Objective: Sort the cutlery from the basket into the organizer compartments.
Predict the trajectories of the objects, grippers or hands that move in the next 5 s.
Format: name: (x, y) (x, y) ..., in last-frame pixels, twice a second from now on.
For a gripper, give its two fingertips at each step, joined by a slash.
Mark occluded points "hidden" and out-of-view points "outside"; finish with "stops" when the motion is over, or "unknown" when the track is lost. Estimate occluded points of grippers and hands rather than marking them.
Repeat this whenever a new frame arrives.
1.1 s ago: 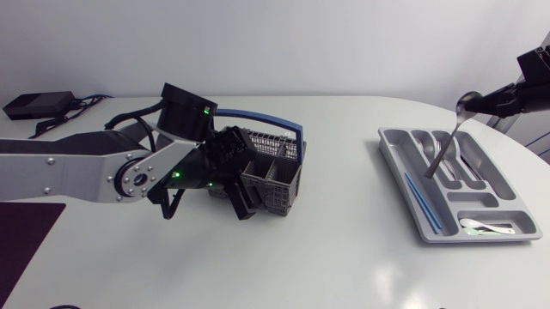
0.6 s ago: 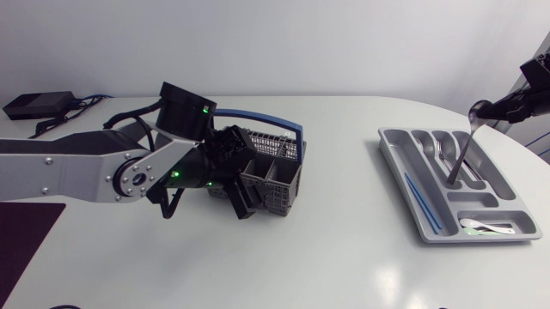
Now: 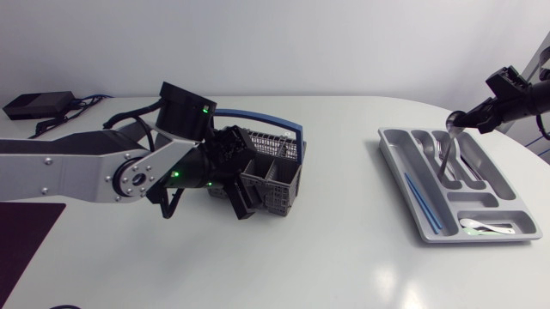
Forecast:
metal spoon: (449, 146) (441, 147) (437, 150) (437, 152) (438, 155) (440, 157) stops
robot's left gripper: (254, 162)/(271, 198) (254, 162)/(271, 198) (254, 162)/(271, 198) (254, 162)/(271, 198) (255, 162)/(272, 199) (255, 162)/(272, 199) (255, 160)/(273, 197) (233, 140)/(254, 176) (187, 136)/(210, 163) (191, 154)/(197, 159) (209, 155)/(215, 160)
robot's right gripper: (452, 126)/(453, 126) (437, 129)/(437, 129) (431, 134)/(431, 134) (427, 137)/(428, 137) (425, 142)/(425, 142) (421, 142)/(427, 139) (438, 111)/(451, 103) (411, 109)/(426, 99) (357, 135)/(371, 123) (326, 150)/(328, 148) (305, 164)/(305, 164)

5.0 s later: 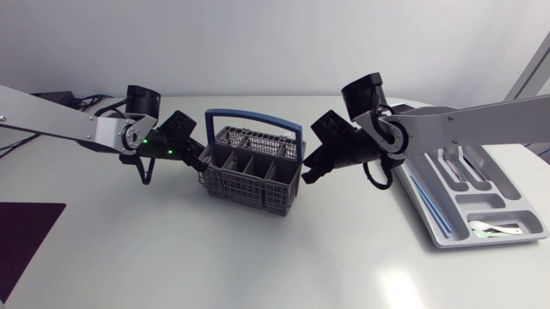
grey cutlery basket with blue handle: (253, 167) (266, 176) (274, 178) (273, 175) stops
robot's left gripper: (209, 155)/(215, 160) (217, 171)/(222, 177) (225, 177)/(231, 184) (226, 180)/(226, 180) (221, 174)/(221, 174) (196, 153)/(196, 153) (169, 136)/(169, 137) (132, 129)/(132, 129) (87, 127)/(131, 139) (70, 144)/(117, 153) (65, 166)/(115, 173)
robot's right gripper: (305, 164)/(305, 164) (315, 171)/(315, 171) (326, 171)/(326, 171) (323, 161)/(323, 161) (322, 164)/(322, 164) (361, 150)/(361, 150) (398, 139)/(424, 127) (440, 142)/(494, 127) (460, 156)/(521, 146) (443, 183)/(496, 180) (434, 191)/(483, 191)

